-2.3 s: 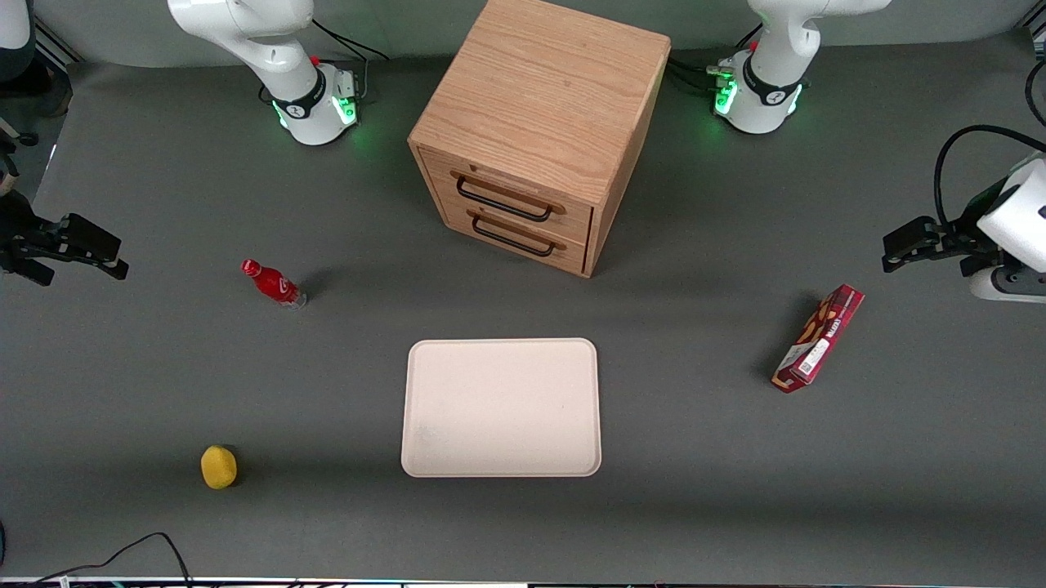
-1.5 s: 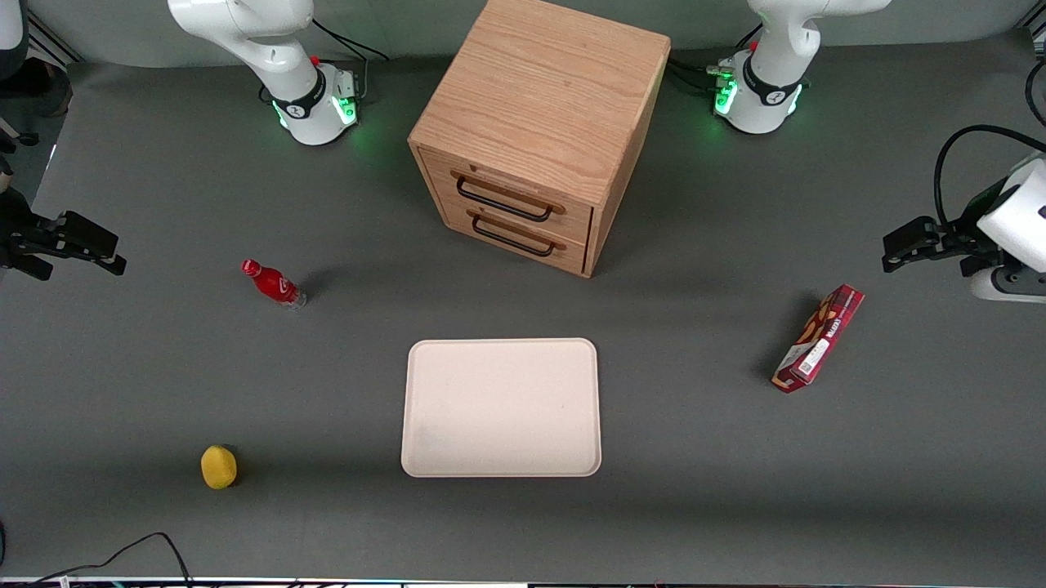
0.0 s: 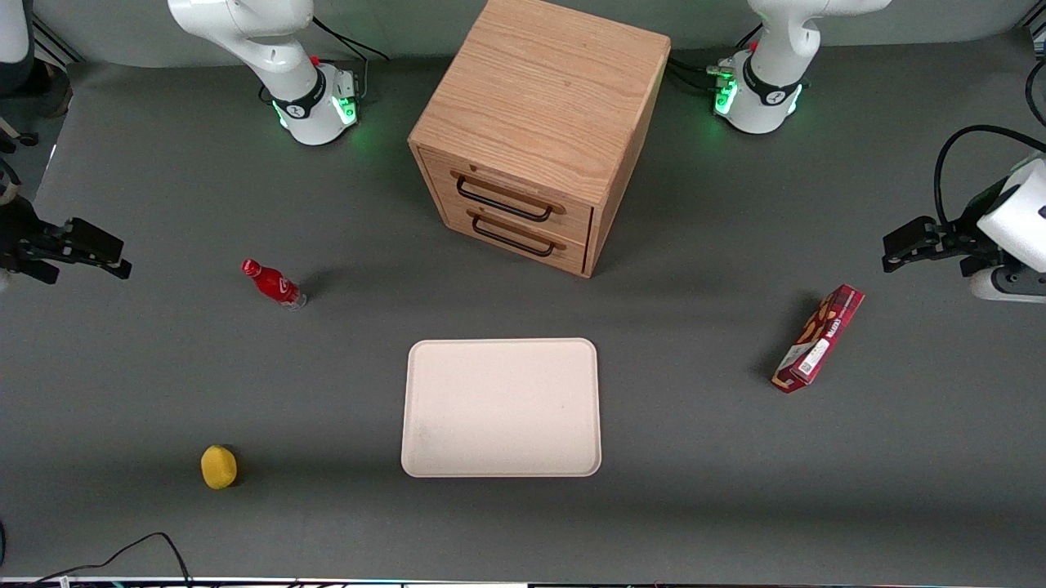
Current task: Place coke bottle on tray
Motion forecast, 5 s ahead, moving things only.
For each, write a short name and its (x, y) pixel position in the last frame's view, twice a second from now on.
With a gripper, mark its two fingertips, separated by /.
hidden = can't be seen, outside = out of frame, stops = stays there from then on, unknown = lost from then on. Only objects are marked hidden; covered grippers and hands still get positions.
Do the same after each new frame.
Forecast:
red coke bottle: (275, 284) (275, 284) (275, 284) (275, 284) (275, 284) (275, 284) (275, 284) (290, 300) (318, 330) (346, 359) (383, 390)
gripper: (61, 278)/(127, 273) (109, 317)/(169, 313) (148, 346)/(204, 342) (209, 336)/(258, 329) (232, 298)/(276, 292) (237, 286)/(270, 282) (245, 282)/(274, 279) (247, 279)/(261, 277) (259, 290)/(274, 288) (305, 354)/(321, 352) (376, 398)/(392, 397)

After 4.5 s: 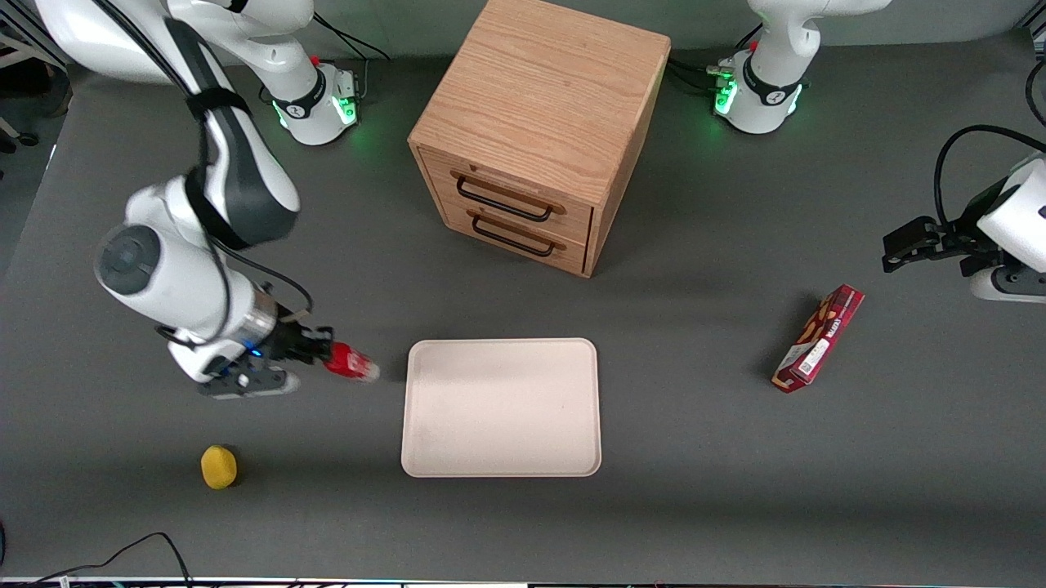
red coke bottle: (348, 361) (385, 392) (417, 420) stops
gripper: (312, 358)/(328, 356) (378, 400)/(394, 399) (392, 416)/(408, 416) (394, 424)/(411, 423) (370, 427)/(421, 426) (323, 397)/(379, 399) (232, 347)/(289, 353) (91, 313)/(156, 310) (78, 298)/(145, 290) (65, 272)/(130, 272) (43, 248)/(110, 249)

